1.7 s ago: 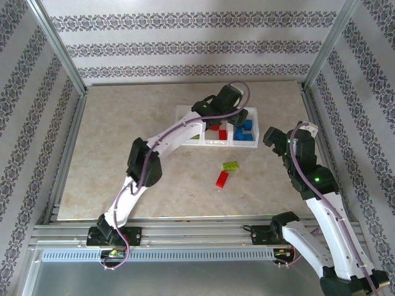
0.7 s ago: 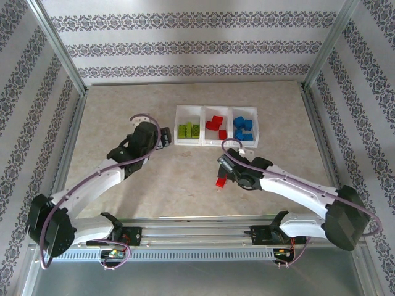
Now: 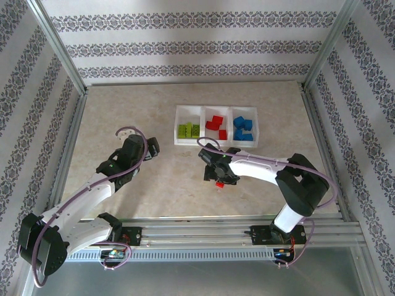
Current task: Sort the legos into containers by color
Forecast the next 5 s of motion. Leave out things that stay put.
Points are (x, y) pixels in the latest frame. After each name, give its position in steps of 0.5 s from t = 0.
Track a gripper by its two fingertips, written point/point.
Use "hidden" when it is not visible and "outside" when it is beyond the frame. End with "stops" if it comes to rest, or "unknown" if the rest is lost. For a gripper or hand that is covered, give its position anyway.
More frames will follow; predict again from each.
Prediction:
long red lego brick: (222, 179) (219, 177) (216, 175) (214, 169) (214, 149) (215, 129) stops
robot's left gripper: (130, 149)/(152, 142) (129, 151)/(150, 144) (130, 152)/(151, 145) (131, 153)/(152, 145) (131, 154)/(152, 146) (132, 154)/(152, 146) (132, 154)/(152, 146) (134, 155)/(154, 147) (153, 146)/(175, 144) (199, 146)/(219, 155) (219, 155)/(235, 166)
robot's right gripper: (211, 177)/(228, 179) (212, 179)/(224, 180) (213, 178)/(219, 178) (210, 167)/(215, 168) (216, 125)/(222, 125) (213, 122)/(220, 122) (211, 125)/(220, 125) (212, 122)/(223, 122) (221, 118)/(241, 121) (242, 125)/(265, 132) (265, 128)/(287, 139)

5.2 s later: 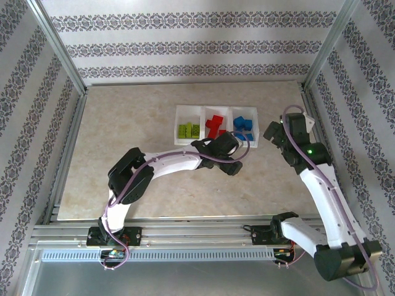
robot's left gripper: (223, 156)/(236, 167) (226, 158)/(236, 168) (225, 160)/(235, 170) (225, 162)/(233, 169) (226, 163)/(231, 168) (217, 155)/(221, 159) (184, 127)/(190, 129) (181, 117)/(187, 118) (186, 121)/(192, 122) (182, 127)/(192, 127) (176, 119)/(188, 118)

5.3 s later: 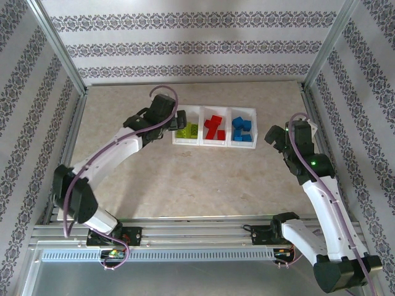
robot's left gripper: (157, 119)/(180, 117) (105, 144)/(128, 136) (91, 157)/(113, 146) (96, 149)/(118, 141) (105, 141)/(127, 138) (116, 139)/(137, 139) (118, 135)/(139, 136) stops
robot's right gripper: (275, 133)/(296, 146) (279, 137)/(301, 150) (282, 137)/(304, 150) (275, 136)/(298, 144) (274, 132)/(296, 139) (270, 136)/(293, 141) (266, 137)/(288, 140) (261, 136)/(282, 139) (255, 132)/(276, 132) stops

